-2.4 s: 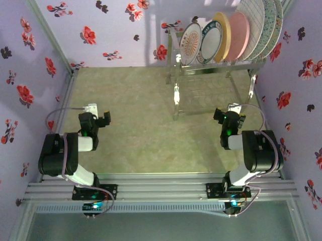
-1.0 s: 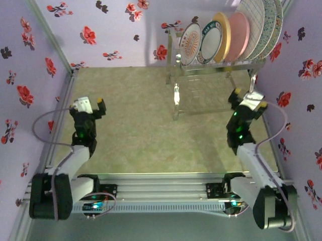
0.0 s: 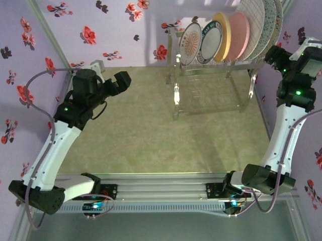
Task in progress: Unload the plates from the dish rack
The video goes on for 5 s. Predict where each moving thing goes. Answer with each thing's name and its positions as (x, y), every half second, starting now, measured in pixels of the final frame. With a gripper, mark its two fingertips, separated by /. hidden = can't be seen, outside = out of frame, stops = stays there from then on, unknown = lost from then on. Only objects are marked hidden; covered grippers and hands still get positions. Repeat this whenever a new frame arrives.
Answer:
multicoloured squiggle plate: (265, 26) (265, 26) (265, 26) (265, 26) (265, 26) (266, 26) (270, 25) (276, 20) (283, 16) (291, 12) (304, 9)
robot's left gripper: (111, 82)/(127, 75) (122, 74)/(137, 73) (128, 70)/(142, 70) (129, 69)/(144, 69) (131, 69)/(145, 70) (131, 67)/(145, 68) (132, 67)/(146, 68) (132, 67)/(147, 68) (134, 68)/(148, 68) (134, 65)/(149, 67) (138, 65)/(152, 67)
robot's right gripper: (276, 49)/(295, 58) (270, 50)/(285, 53) (272, 45)/(285, 47) (272, 41)/(281, 42) (269, 39)/(275, 39) (269, 38)/(271, 38) (270, 37)/(271, 37) (273, 33)/(275, 33) (287, 21)/(289, 21) (294, 20)/(296, 21) (307, 16)/(310, 17)

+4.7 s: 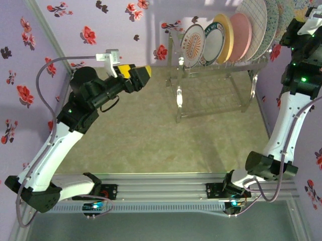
multicoloured squiggle plate: (295, 11) (311, 7) (303, 10) (268, 16) (217, 25) (189, 31) (181, 30) (178, 25) (150, 29) (122, 33) (122, 69)
robot's left gripper: (135, 65)/(149, 67) (143, 64)/(157, 66) (160, 66)/(173, 67) (175, 61)/(186, 57) (174, 57)/(182, 48) (165, 59)/(171, 51) (162, 56)/(165, 51) (159, 46)/(159, 46) (144, 44)/(144, 44) (113, 53)/(113, 53) (114, 86)/(114, 86)
robot's right gripper: (298, 18)/(301, 19) (312, 17)/(315, 17) (313, 24)/(316, 25) (279, 32)/(280, 33) (220, 39)/(221, 40) (199, 42)/(200, 43) (193, 44)/(194, 45) (191, 39)/(192, 41) (188, 40)/(194, 46) (178, 58)/(188, 56) (171, 86)/(186, 77)

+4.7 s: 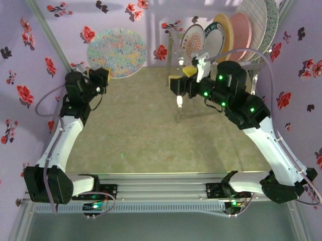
multicoloured squiggle plate: (117, 53) (125, 79) (130, 85) (132, 87) (134, 86) stops
robot's left gripper: (109, 70)/(109, 70) (118, 91)/(118, 91) (123, 95)/(123, 95) (125, 96)/(125, 96) (126, 96)/(126, 96) (126, 99)/(128, 94) (125, 102)/(127, 94) (119, 107)/(123, 97) (126, 90)/(133, 80) (139, 82)/(150, 77) (140, 80)/(151, 76)
robot's right gripper: (171, 77)/(184, 70) (172, 84)/(188, 75) (172, 82)/(188, 72) (173, 81)/(189, 72) (172, 81)/(189, 72) (172, 81)/(188, 72) (175, 77)/(193, 69) (182, 69)/(201, 61) (262, 40)/(289, 44) (289, 27)/(308, 37) (281, 26)/(291, 33)

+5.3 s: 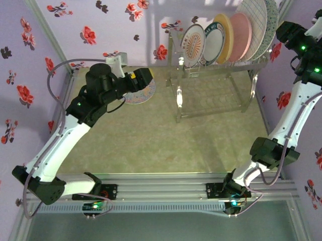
blue speckled plate: (261, 27) (261, 27) (261, 27) (263, 26) (267, 23) (273, 20) (284, 15) (297, 12) (277, 10) (253, 10) (212, 20)
robot's left gripper: (141, 75)/(152, 71) (146, 68)/(157, 66) (149, 48)/(160, 52) (154, 49)/(165, 52) (154, 49)/(166, 52) (156, 51)/(167, 54) (159, 53)/(170, 57) (163, 57)/(174, 58) (182, 61)/(192, 58) (195, 54)/(203, 49) (192, 49)/(197, 44)
robot's right gripper: (282, 24)/(291, 29) (270, 29)/(277, 32) (266, 30)/(270, 32) (267, 30)/(269, 30) (268, 30)/(269, 30) (280, 21)/(282, 21) (296, 21)/(297, 21) (313, 18)/(315, 19) (319, 20)/(321, 21) (269, 23)/(270, 24) (230, 30)/(230, 31)

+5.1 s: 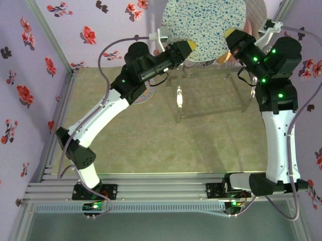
blue speckled plate: (204, 22) (191, 20) (157, 37) (123, 55) (129, 76) (133, 87) (133, 87) stops
robot's left gripper: (192, 47)/(194, 44) (179, 41)/(179, 41) (145, 44)/(146, 43) (121, 68)/(121, 68) (127, 91)/(127, 90) (129, 98)/(129, 97) (130, 97)/(130, 96) (130, 96)/(131, 92) (129, 99)/(131, 92) (126, 102)/(130, 94) (125, 103)/(129, 95)
robot's right gripper: (227, 32)/(227, 33) (217, 30)/(221, 35) (201, 37)/(209, 40) (173, 71)/(184, 63) (167, 84)/(179, 74) (167, 84)/(179, 74) (167, 84)/(180, 74) (166, 85)/(178, 75) (165, 85)/(178, 75) (164, 85)/(177, 75) (166, 83)/(180, 73)

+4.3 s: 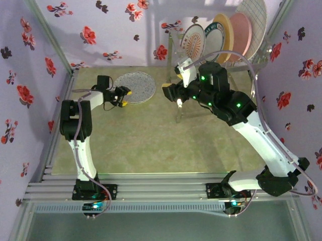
white grid-patterned plate: (250, 28) (250, 28) (250, 28) (250, 28) (250, 28) (250, 28) (250, 28) (249, 28) (248, 28) (253, 24) (261, 20)
robot's left gripper: (127, 101)/(130, 93) (125, 103)/(129, 95) (125, 102)/(129, 94) (118, 90)/(123, 81) (145, 74)/(154, 68) (150, 65)/(159, 64) (151, 59)/(161, 58) (146, 43)/(156, 44) stops
robot's right gripper: (164, 85)/(177, 75) (165, 85)/(178, 74) (168, 81)/(182, 71) (236, 38)/(261, 37) (273, 13)/(292, 19) (261, 20)/(275, 23) (260, 23)/(269, 25) (256, 25)/(262, 25) (258, 25)/(260, 25) (258, 24)/(260, 24) (271, 18)/(273, 18)

